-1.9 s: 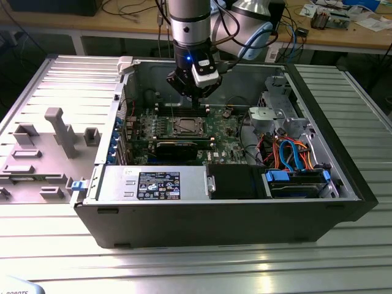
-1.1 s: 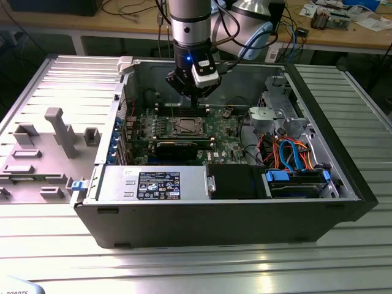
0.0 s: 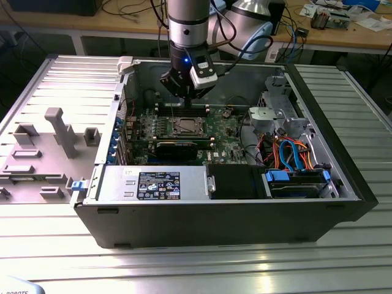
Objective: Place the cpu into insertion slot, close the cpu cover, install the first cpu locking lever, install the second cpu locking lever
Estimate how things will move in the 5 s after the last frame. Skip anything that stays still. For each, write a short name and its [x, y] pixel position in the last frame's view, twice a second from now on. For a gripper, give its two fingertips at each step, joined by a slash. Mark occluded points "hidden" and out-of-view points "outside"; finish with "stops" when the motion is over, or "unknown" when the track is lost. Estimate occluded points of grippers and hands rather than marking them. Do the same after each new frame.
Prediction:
gripper: [188, 109]/[188, 109] [188, 109]/[188, 109] [186, 109]/[186, 109] [178, 109]/[177, 109] [169, 109]/[169, 109] [166, 109]/[166, 109] [166, 108]/[166, 108] [166, 104]/[166, 104] stops

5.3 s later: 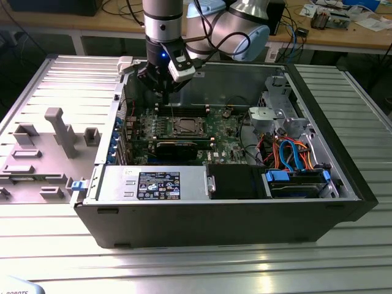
thin metal CPU locking lever: [171, 107] [171, 107] [171, 107] [171, 107] [172, 107] [172, 107] [173, 107] [173, 107] [176, 107] [178, 109] [181, 110]
gripper: [166, 103]/[166, 103] [166, 103]/[165, 103] [165, 103]/[165, 103] [165, 103]/[165, 103] [165, 103]/[165, 103] [165, 103]/[165, 103] [166, 103]/[166, 103] [170, 103]/[169, 103] [171, 103]/[171, 103] stops

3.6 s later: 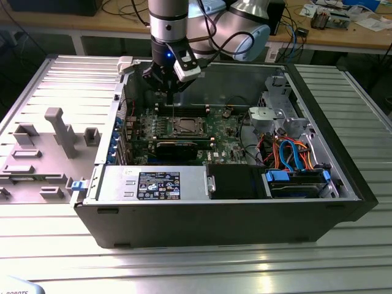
thin metal CPU locking lever: [173, 107] [176, 108] [179, 109] [182, 110] stops
gripper: [170, 103]/[170, 103] [172, 103]/[172, 103] [173, 103]/[173, 103] [174, 103]/[174, 103] [175, 103]/[175, 103] [176, 103]/[175, 103] [176, 103]/[175, 103] [176, 104]/[176, 104] stops

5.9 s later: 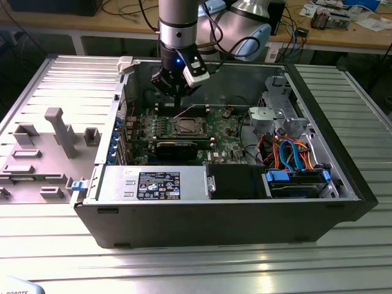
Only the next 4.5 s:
gripper: [178, 106]/[177, 106] [178, 106]/[177, 106] [178, 107]/[178, 107] [180, 109]/[180, 109] [182, 108]/[181, 108] [183, 108]/[183, 108] [185, 108]/[185, 108] stops

